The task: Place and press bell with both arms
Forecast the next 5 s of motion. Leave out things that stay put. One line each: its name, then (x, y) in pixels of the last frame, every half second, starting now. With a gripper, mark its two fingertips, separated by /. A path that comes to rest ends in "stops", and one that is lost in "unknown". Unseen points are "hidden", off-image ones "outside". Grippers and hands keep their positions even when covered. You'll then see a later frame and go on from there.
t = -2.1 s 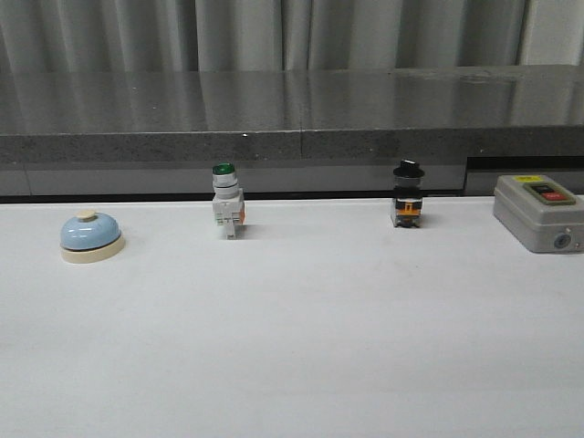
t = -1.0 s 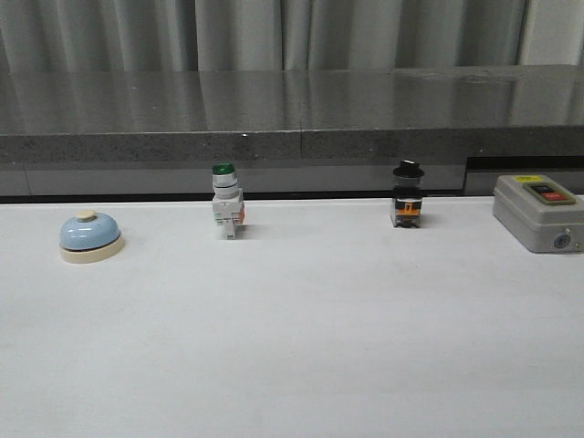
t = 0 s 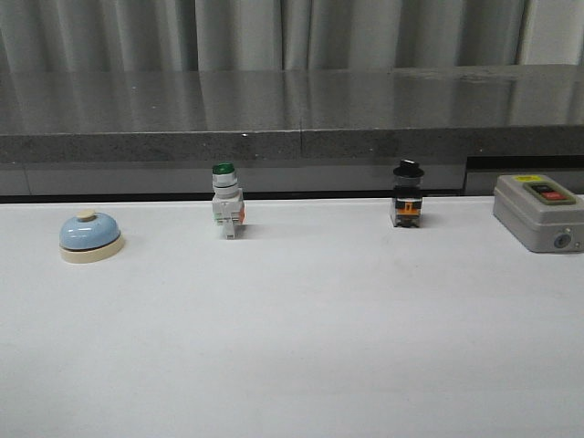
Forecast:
blue bell with cream base: (91, 238) (91, 238) (91, 238) (91, 238) (91, 238) (90, 238) (89, 238) (94, 217) (150, 143) (256, 159) (309, 218)
left gripper: outside (0, 102)/(15, 101) (13, 143)/(47, 142) (30, 195)/(87, 193) (45, 237)/(120, 235) (49, 241)/(120, 239) (54, 245)/(120, 244) (65, 223)/(125, 224) (124, 146)/(180, 150) (229, 159)/(286, 170) (282, 217)/(340, 234)

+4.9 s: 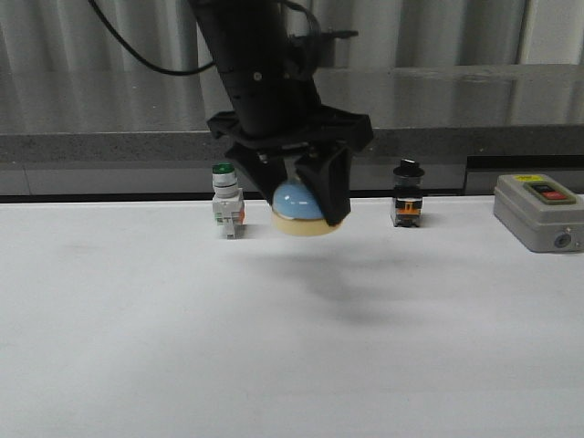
blue bell with cream base: (306, 207) (324, 259) (331, 288) stops
left gripper: (278, 206)/(336, 223) (297, 258)/(356, 277) (300, 248)/(360, 265) (291, 165)/(304, 167) (228, 87)/(237, 85) outside outside outside outside outside outside

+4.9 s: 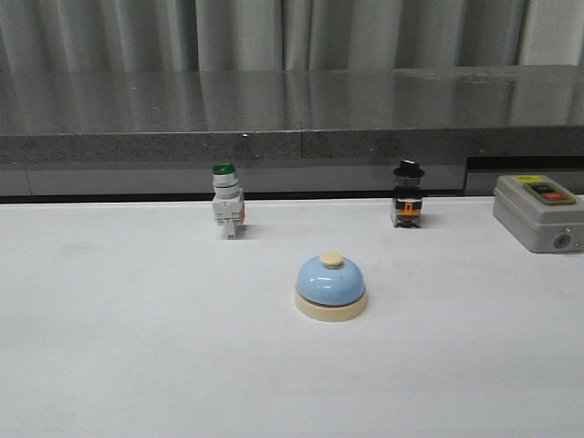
right gripper: outside outside outside outside outside (432, 108)/(441, 111) (352, 186)/(361, 188) (340, 242)/(349, 244) (350, 215)/(360, 217) (451, 156)/(460, 159) (576, 141)/(582, 144)

